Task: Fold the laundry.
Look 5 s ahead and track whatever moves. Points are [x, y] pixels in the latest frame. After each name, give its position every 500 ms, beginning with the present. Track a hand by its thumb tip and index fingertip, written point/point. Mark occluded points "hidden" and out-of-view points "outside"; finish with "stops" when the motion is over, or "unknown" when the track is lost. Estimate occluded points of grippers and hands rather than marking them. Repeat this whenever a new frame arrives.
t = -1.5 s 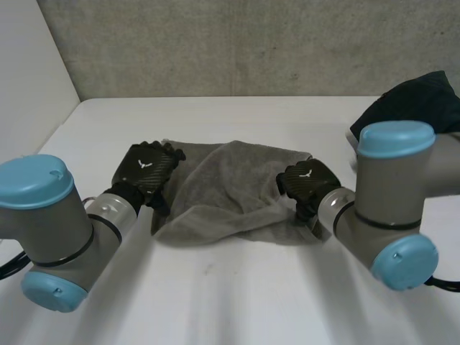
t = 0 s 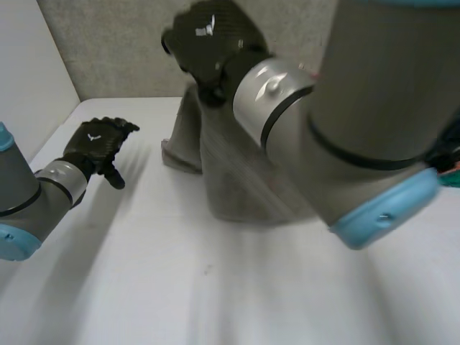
gray towel: [240, 157] [232, 193] [230, 204] [223, 168] [229, 121] [246, 124] [221, 112] [211, 146] [228, 180] [231, 183] [233, 188]
left black-gloved robot hand: [120, 185]/[137, 129] [159, 195]/[173, 143] [127, 147]/[138, 88] [115, 148]/[128, 90] [142, 158]/[154, 119] [146, 130]/[149, 115] [113, 88]/[114, 73] [102, 123]/[106, 110] [103, 154]/[110, 141] [100, 150]/[107, 137] [102, 158]/[112, 143]
right black-gloved robot hand: [209, 99]/[187, 74] [228, 63]/[208, 33] [227, 195]/[206, 150] [191, 173]/[184, 139] [185, 61]/[172, 29] outside outside [331, 154]/[319, 133] [328, 217]/[310, 177] [324, 247]/[307, 203] [330, 233]/[314, 195]

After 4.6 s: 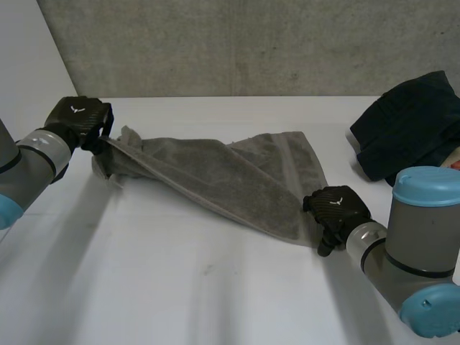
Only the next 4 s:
gray towel: [231, 183] [233, 189] [234, 195] [236, 201] [227, 171] [219, 141] [209, 146] [218, 173] [226, 208]
left black-gloved robot hand: [99, 149]/[106, 137] [103, 160]/[114, 145] [106, 172]/[122, 153] [110, 183]/[131, 161] [103, 167]/[118, 150] [97, 151]/[105, 138] [88, 177]/[99, 158] [70, 213]/[88, 196] [45, 256]/[69, 241]
right black-gloved robot hand: [323, 252]/[306, 208] [332, 229]/[316, 191] [341, 205]/[325, 174] [351, 182]/[335, 157] [342, 165]/[328, 142] [334, 149]/[322, 128] [341, 143]/[330, 124] [357, 187]/[338, 168] [379, 243]/[348, 224]

